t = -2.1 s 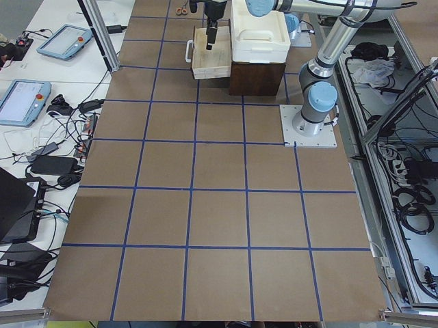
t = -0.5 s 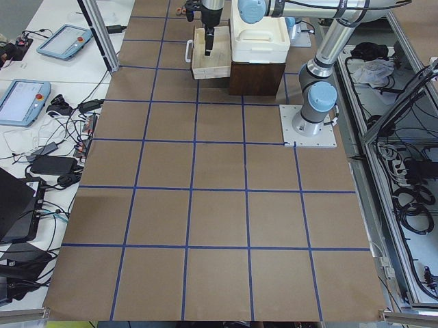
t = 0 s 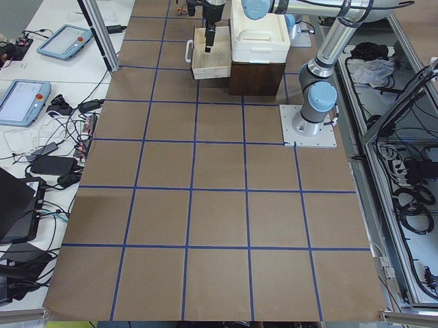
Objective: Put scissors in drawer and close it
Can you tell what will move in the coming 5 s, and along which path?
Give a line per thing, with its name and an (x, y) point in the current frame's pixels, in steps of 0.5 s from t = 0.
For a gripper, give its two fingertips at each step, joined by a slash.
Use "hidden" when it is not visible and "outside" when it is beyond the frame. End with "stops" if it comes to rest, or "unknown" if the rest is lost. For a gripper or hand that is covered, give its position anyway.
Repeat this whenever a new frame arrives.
orange-handled scissors: (182, 9) (182, 8) (182, 8) hidden hidden hidden hidden hidden (201, 42) (204, 45) (209, 50)
left gripper: (177, 4)/(190, 4) (179, 5)/(187, 5) (180, 6)/(185, 6) outside outside outside (189, 11)/(192, 11) (193, 23)/(197, 23) (198, 35)/(201, 35) (202, 43)/(206, 43) (206, 48)/(210, 48)

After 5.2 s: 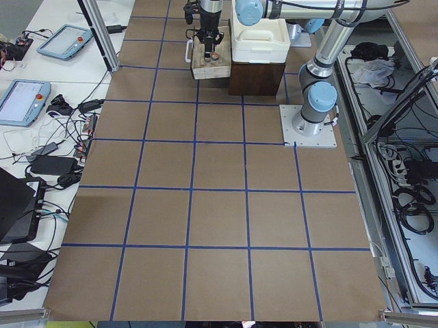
right gripper: (207, 57)/(207, 53) (207, 57)/(207, 53) (207, 57)/(207, 53) (207, 57)/(207, 53) (196, 60)/(197, 55) (186, 62)/(187, 58) (175, 65)/(176, 60) (174, 63)/(174, 59) (172, 62)/(173, 57) (174, 62)/(174, 58) (178, 65)/(178, 60)

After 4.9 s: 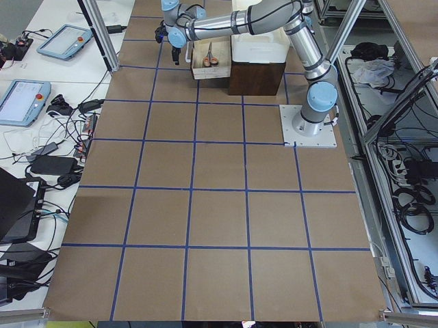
orange-handled scissors: (210, 57) (210, 57) (210, 57) (210, 57) (212, 56) (214, 56) (219, 55) hidden hidden hidden hidden
wooden drawer with white handle: (211, 53) (211, 53) (211, 53) (211, 53) (213, 52) (215, 52) (220, 51) (226, 51) (233, 51) (240, 51) (242, 51)
right gripper: (177, 65)/(177, 60) (180, 65)/(180, 60) (182, 65)/(182, 60) (184, 65)/(184, 60) (186, 62)/(186, 58) (187, 61)/(187, 56) (192, 59)/(192, 54) (198, 59)/(198, 54) (205, 58)/(205, 54) (212, 58)/(211, 53) (215, 58)/(215, 53)

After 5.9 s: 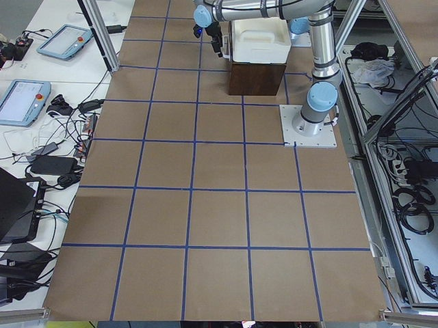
right gripper: (221, 57)/(220, 53) (211, 52)/(211, 47) (209, 38)/(209, 34) (212, 20)/(212, 16) (213, 32)/(213, 27) (213, 43)/(213, 39) (211, 48)/(211, 43) (209, 51)/(209, 47) stops

